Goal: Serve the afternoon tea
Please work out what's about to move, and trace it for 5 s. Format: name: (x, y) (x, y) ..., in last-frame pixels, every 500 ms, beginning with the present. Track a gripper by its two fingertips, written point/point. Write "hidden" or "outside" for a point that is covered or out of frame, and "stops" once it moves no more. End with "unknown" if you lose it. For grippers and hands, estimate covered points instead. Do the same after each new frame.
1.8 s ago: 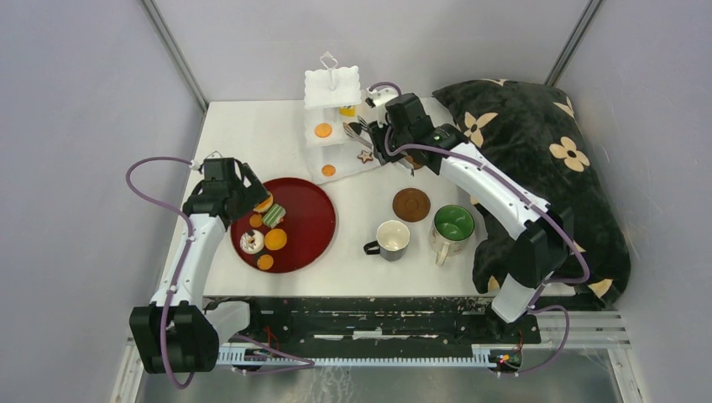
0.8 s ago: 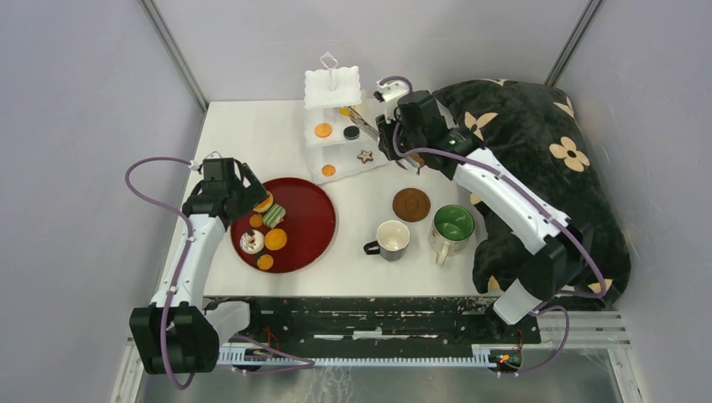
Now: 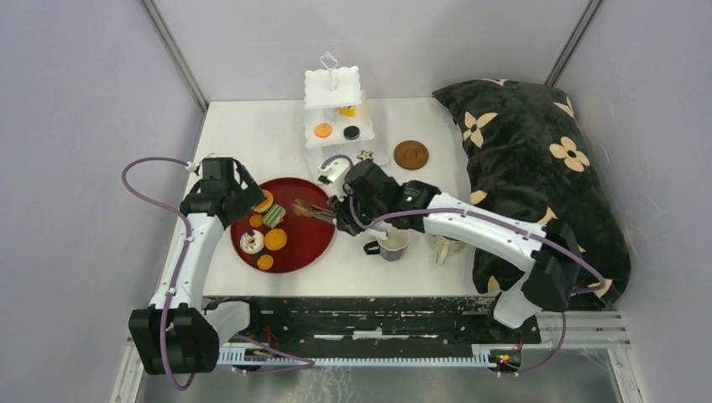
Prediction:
metal serving tongs: (339, 220) (328, 222) (317, 224) (314, 221) (322, 219) (334, 215) (336, 214) (322, 203) (318, 209) (337, 217) (352, 222)
green striped cake slice: (274, 215) (273, 215) (271, 215) (269, 212) (278, 209) (295, 202) (297, 202) (297, 204) (300, 205) (310, 213) (318, 217)
robot's right gripper: (339, 225)/(345, 218) (325, 234)/(333, 225) (317, 231)/(326, 220) (314, 227)/(322, 216) (320, 226)/(324, 220) (337, 219)/(342, 213) (336, 222)/(345, 212) (325, 209)/(328, 207) (315, 211)/(317, 209) (338, 222)/(340, 219) (352, 225)/(355, 223)

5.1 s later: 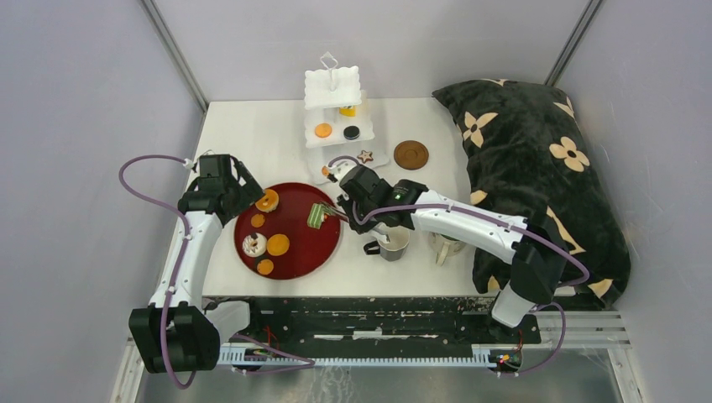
metal serving tongs: (354, 223) (342, 219) (339, 219) (350, 228) (352, 235) (349, 238) (348, 239) (345, 230) (356, 193) (360, 164) (353, 135)
green striped cake slice: (318, 216) (312, 217) (308, 218) (308, 218) (308, 218) (308, 218) (308, 218) (308, 209) (315, 163) (315, 123) (311, 92)
robot's right gripper: (354, 225)/(357, 222) (349, 224)/(352, 221) (335, 216)/(338, 214) (356, 225)/(359, 222) (353, 243)/(359, 236) (348, 248)/(358, 238) (347, 247)/(355, 239) (347, 240)/(353, 234) (354, 204)/(360, 199) (363, 172)/(370, 166) (357, 141)/(365, 135)

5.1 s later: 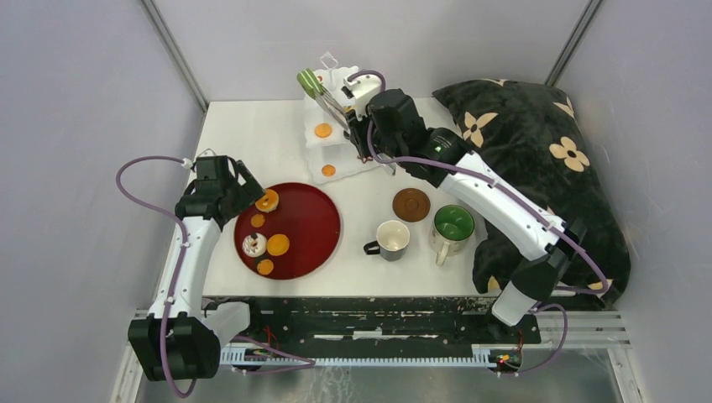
metal serving tongs: (350, 127) (350, 127) (353, 126) (353, 127) (368, 129) (346, 211) (341, 230) (331, 227) (325, 227) (311, 222) (307, 222)
robot's right gripper: (353, 136)/(361, 131) (353, 135)/(360, 130) (354, 136)/(364, 130) (352, 136)/(364, 128) (365, 138)/(373, 132) (351, 228)/(355, 222) (338, 235)/(345, 228) (329, 235)/(338, 226) (323, 236)/(333, 227) (310, 230)/(321, 221) (306, 229)/(316, 220)

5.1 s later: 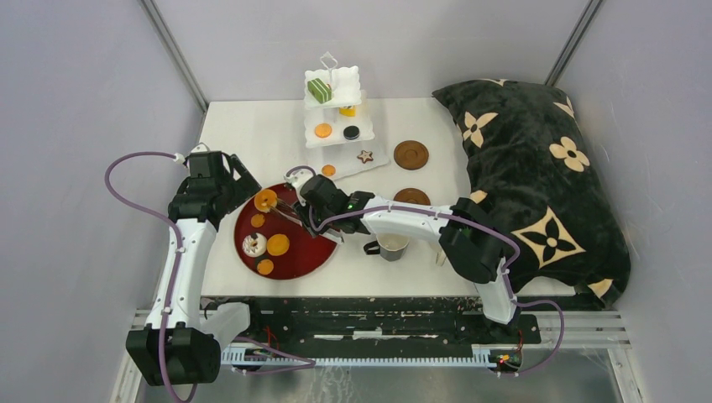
metal serving tongs: (306, 222) (312, 221) (332, 220) (341, 221) (339, 223) (331, 227) (328, 220) (331, 215) (335, 212) (339, 210) (343, 207)
green-iced donut with orange base: (266, 200) (271, 201) (287, 199) (298, 201) (294, 210) (284, 222) (280, 214) (283, 209) (287, 206) (290, 204) (292, 203)
robot's right gripper: (306, 226)/(313, 220) (311, 226)/(318, 220) (334, 225)/(340, 218) (345, 224)/(351, 216) (340, 228)/(347, 222) (332, 229)/(338, 231) (327, 222)/(331, 228) (330, 209)/(332, 218) (333, 210)/(335, 218) (337, 208)/(340, 219) (341, 206)/(343, 217)

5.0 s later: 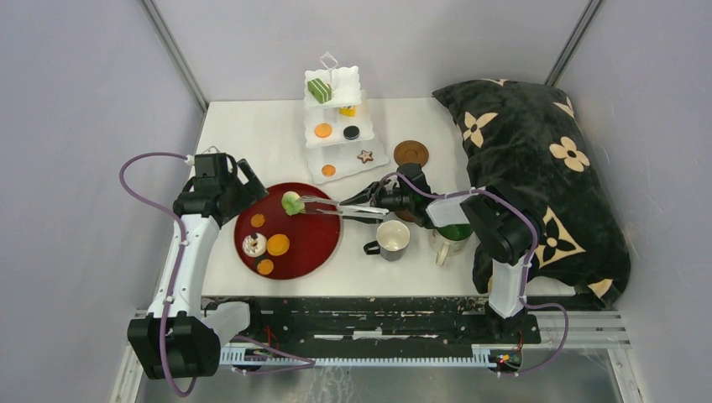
metal serving tongs: (344, 207) (347, 207) (350, 198) (354, 210) (353, 227) (348, 223) (340, 222) (333, 220) stops
robot's right gripper: (341, 206)/(344, 217) (344, 206)/(347, 217) (342, 202)/(347, 210) (357, 215)/(363, 212) (349, 225)/(356, 218) (340, 228)/(349, 222) (334, 227)/(344, 220) (330, 228)/(341, 221) stops

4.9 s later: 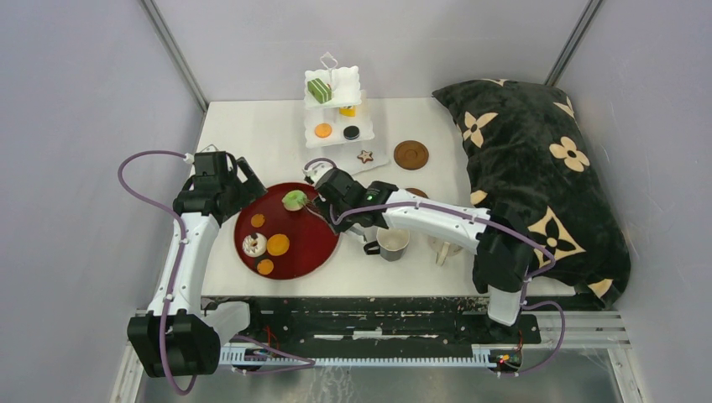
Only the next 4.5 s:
metal serving tongs: (333, 218) (339, 223) (343, 230) (337, 232) (330, 229) (326, 226) (326, 226) (329, 227) (324, 225) (320, 224)
robot's right gripper: (331, 225)/(337, 220) (338, 228)/(343, 224) (338, 238)/(342, 233) (334, 236)/(342, 227) (328, 236)/(337, 227) (323, 230)/(329, 224) (327, 231)/(332, 226) (326, 234)/(335, 225) (322, 233)/(332, 223) (319, 231)/(330, 220)

